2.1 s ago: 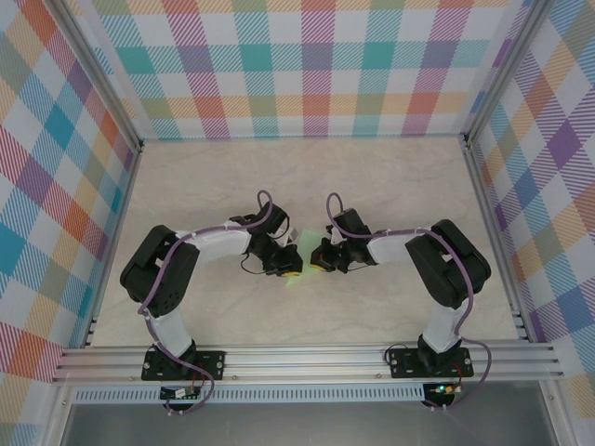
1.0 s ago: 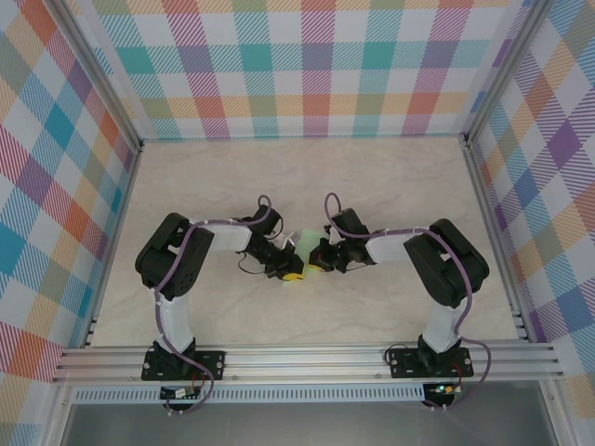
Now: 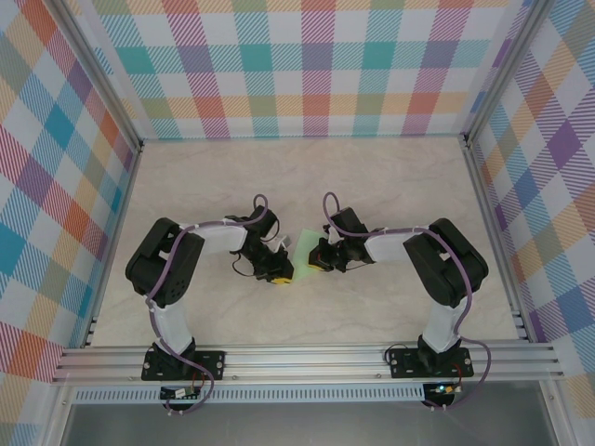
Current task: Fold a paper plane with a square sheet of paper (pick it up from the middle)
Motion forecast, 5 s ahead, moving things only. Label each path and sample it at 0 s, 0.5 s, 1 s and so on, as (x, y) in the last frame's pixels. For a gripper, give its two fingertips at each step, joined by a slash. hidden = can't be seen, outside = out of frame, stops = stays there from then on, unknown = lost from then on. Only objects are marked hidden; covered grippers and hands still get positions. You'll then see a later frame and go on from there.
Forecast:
robot's left gripper: (288, 282)/(291, 281) (280, 285)/(284, 285) (286, 278)/(290, 277) (289, 285)/(292, 284) (287, 286)/(289, 285) (281, 288)/(283, 287) (277, 277)/(280, 276) (289, 264)/(296, 263) (289, 264)/(296, 263) (289, 265)/(295, 264) (282, 256)/(293, 255)
robot's right gripper: (310, 264)/(310, 264) (310, 264)/(310, 264) (310, 264)/(310, 264) (310, 264)/(310, 264) (310, 264)/(310, 264) (310, 264)/(310, 264) (315, 267)/(315, 267) (335, 259)/(341, 262) (325, 262)/(331, 267) (319, 261)/(325, 265) (313, 258)/(316, 259)

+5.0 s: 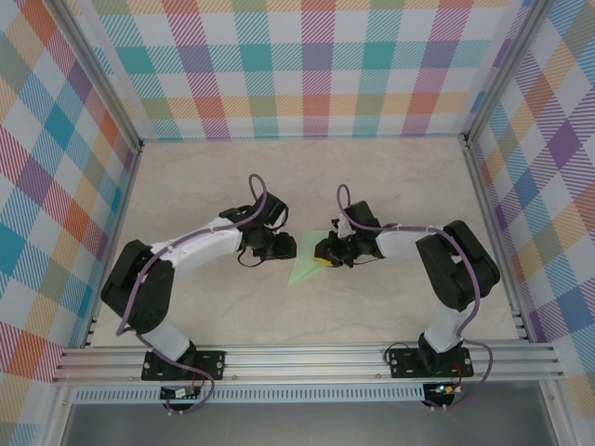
robot's left gripper: (282, 256)/(293, 255) (292, 272)/(303, 276) (293, 272)/(304, 276) (293, 272)/(304, 277) (296, 271)/(307, 276) (295, 272)/(304, 276) (299, 273)/(300, 273) (299, 271)/(299, 271) (296, 274)/(296, 274) stops
robot's right gripper: (313, 258)/(316, 259) (313, 257)/(316, 259) (314, 258)/(317, 260) (314, 257)/(317, 259) (315, 257)/(316, 259) (314, 257)/(316, 258) (314, 257)/(316, 258) (321, 245)/(328, 249) (328, 247)/(335, 252) (321, 259)/(325, 261) (305, 257)/(309, 259)

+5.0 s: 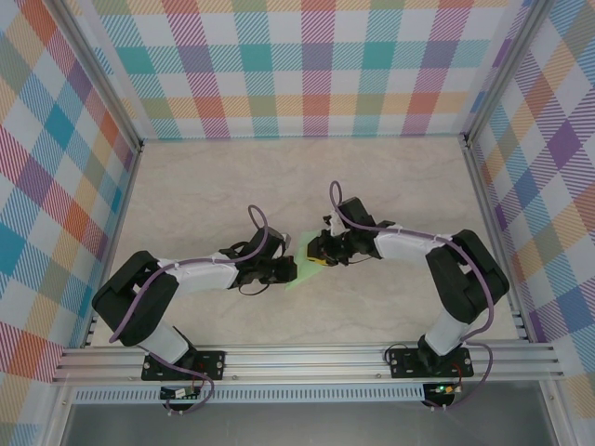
robot's left gripper: (294, 273)/(294, 273) (291, 273)/(296, 273) (290, 276)/(293, 276) (291, 275)/(294, 275) (293, 274)/(293, 274) (299, 278)/(299, 278) stops

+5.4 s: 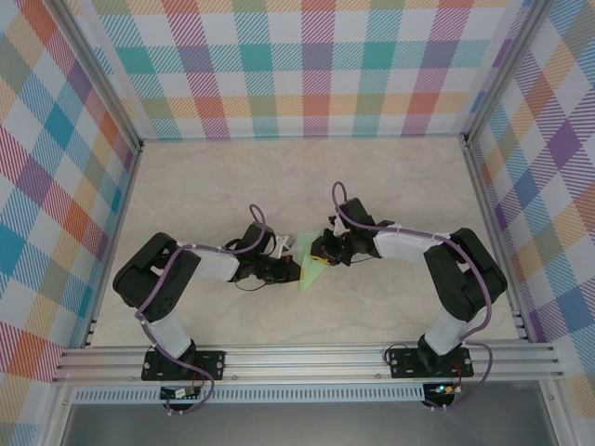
robot's left gripper: (302, 276)/(302, 276) (301, 277)/(301, 277) (300, 277)/(300, 277) (300, 277)/(300, 277) (300, 274)/(300, 274) (297, 281)/(299, 280) (298, 284)/(298, 284) (300, 286)/(300, 286) (297, 284)/(297, 284) (297, 286)/(297, 286) (293, 289)/(296, 288)

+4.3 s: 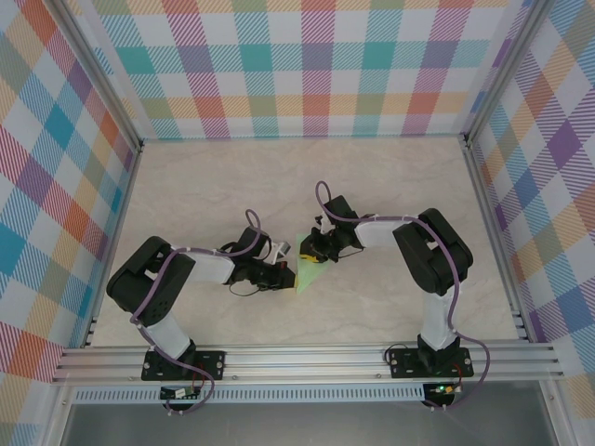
robot's left gripper: (297, 285)/(297, 285) (297, 286)/(297, 286) (295, 274)/(299, 273) (308, 275)/(311, 274) (303, 280)/(306, 279) (301, 281)/(302, 281) (301, 281)/(301, 281) (301, 281)/(301, 281) (299, 278)/(300, 277) (303, 284)/(305, 283) (301, 286)/(303, 286)
robot's right gripper: (301, 255)/(304, 257) (301, 255)/(304, 257) (301, 255)/(304, 257) (301, 255)/(304, 257) (301, 255)/(304, 257) (303, 255)/(304, 256) (301, 260)/(301, 260) (300, 267)/(300, 267) stops

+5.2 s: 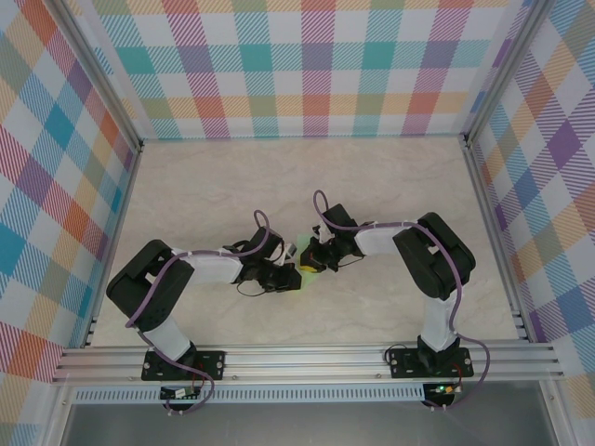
robot's right gripper: (300, 268)/(300, 268) (301, 267)/(301, 267) (301, 267)/(301, 267) (301, 267)/(301, 267) (300, 267)/(301, 267) (301, 262)/(302, 262) (307, 259)/(308, 260) (302, 262)/(302, 262) (303, 264)/(303, 264) (307, 255)/(308, 255) (316, 241)/(319, 242)

